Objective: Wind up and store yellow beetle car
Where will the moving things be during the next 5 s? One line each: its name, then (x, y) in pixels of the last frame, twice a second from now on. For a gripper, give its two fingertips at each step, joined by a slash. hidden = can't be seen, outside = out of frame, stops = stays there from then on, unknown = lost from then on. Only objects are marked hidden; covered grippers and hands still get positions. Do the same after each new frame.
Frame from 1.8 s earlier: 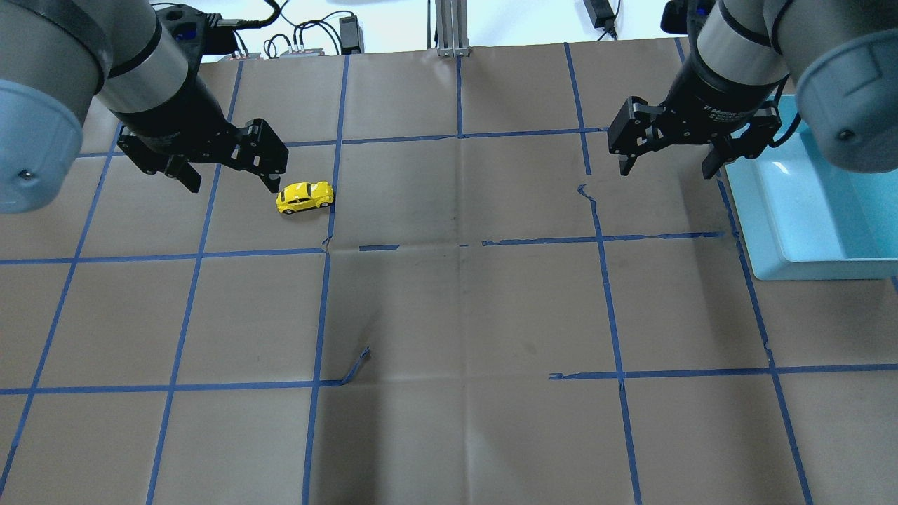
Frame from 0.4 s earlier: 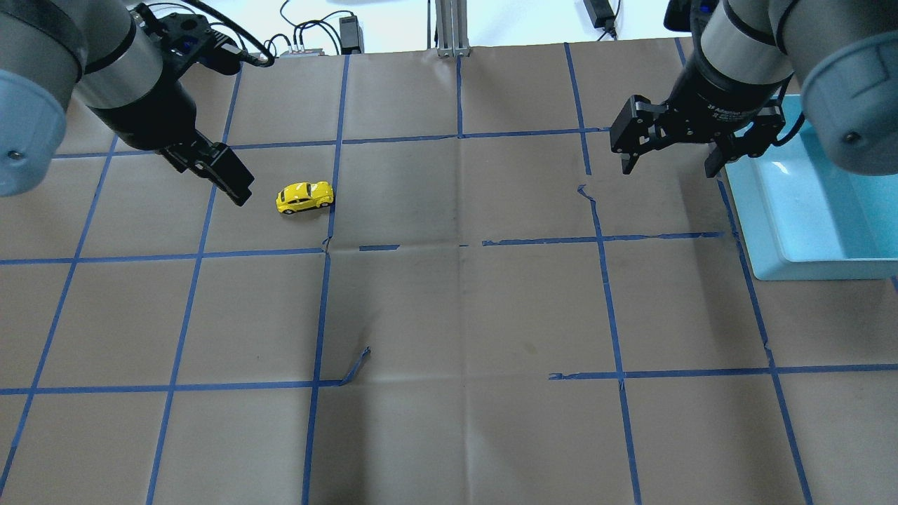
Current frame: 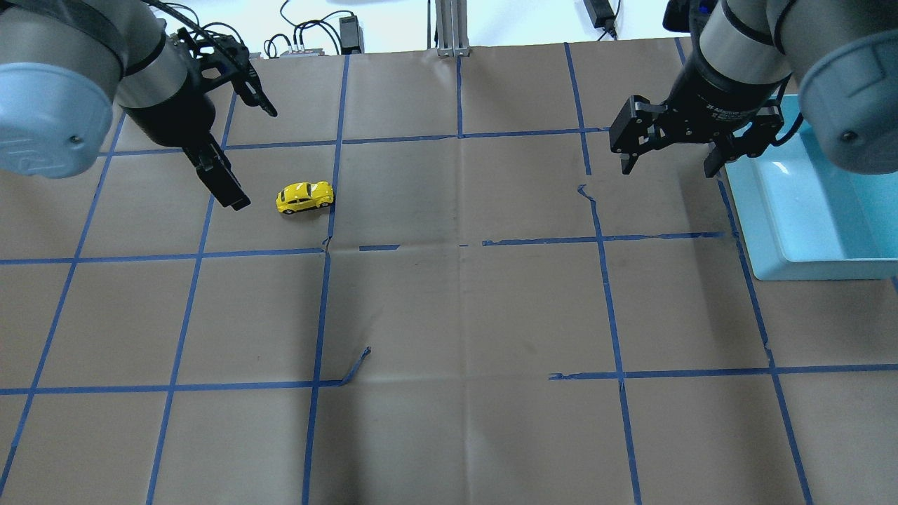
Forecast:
robot's left gripper: (214, 157)/(241, 202) (259, 149)/(262, 195) (284, 153)/(283, 194) (293, 165)/(293, 204) (297, 177)/(297, 212) (299, 188)/(299, 205) (299, 178)/(297, 195) stops

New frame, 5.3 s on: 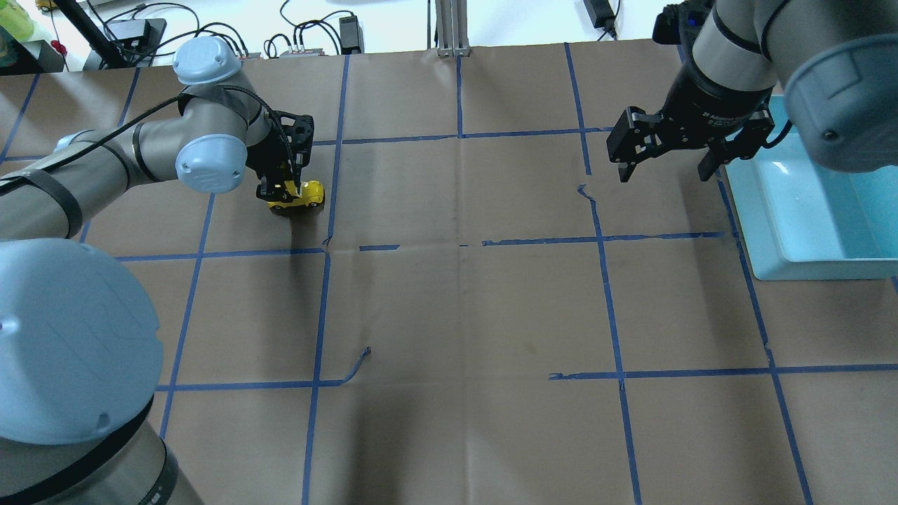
yellow beetle toy car: (296, 196) (293, 196) (289, 196) (282, 197) (283, 196) (304, 193) (375, 186) (460, 177) (484, 174) (492, 173) (498, 173)
robot's left gripper: (292, 182)/(289, 199) (286, 182)/(283, 199) (284, 182)/(281, 199) (275, 182)/(272, 199) (270, 184)/(267, 200) (265, 154)/(264, 191) (222, 120)/(251, 156) (210, 123)/(270, 136) (198, 137)/(266, 143) stops
robot's right gripper: (626, 175)/(699, 174) (626, 173)/(698, 172) (626, 173)/(699, 172) (625, 174)/(698, 173) (624, 175)/(696, 174) (623, 175)/(696, 174) (623, 175)/(696, 174) (625, 181)/(694, 172) (633, 192)/(691, 162) (647, 198)/(683, 149) (647, 192)/(670, 138)

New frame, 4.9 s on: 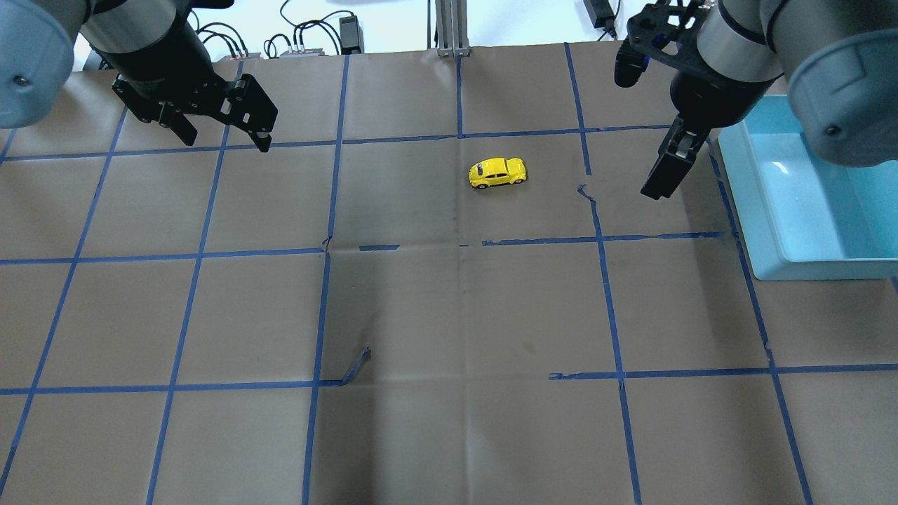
yellow beetle toy car: (498, 173) (498, 173) (498, 173) (498, 173) (498, 173) (498, 173) (498, 173) (498, 171) (499, 150) (552, 100) (647, 62)
robot's right gripper: (650, 192)/(676, 138) (633, 187)/(645, 136) (598, 178)/(600, 130) (549, 168)/(547, 122) (495, 184)/(489, 144) (495, 190)/(491, 151) (500, 189)/(498, 151) (499, 180)/(498, 156) (499, 161)/(500, 142) (544, 108)/(555, 90) (634, 54)/(656, 42)

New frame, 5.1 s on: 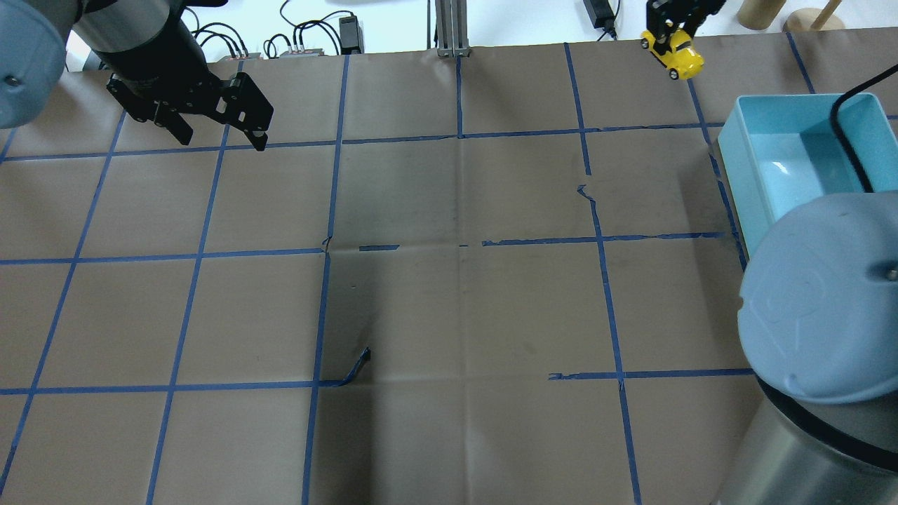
yellow beetle toy car: (672, 53) (756, 85) (815, 133) (815, 160) (814, 186) (811, 202) (797, 208) stops
robot's right gripper: (660, 50)/(683, 39) (747, 79)/(777, 78) (805, 124)/(835, 124) (821, 155)/(848, 156) (809, 182)/(834, 184) (804, 194)/(828, 196) (804, 180)/(856, 183) (803, 134)/(865, 132) (708, 115)/(771, 100) (640, 118)/(711, 118) (590, 135)/(662, 142)

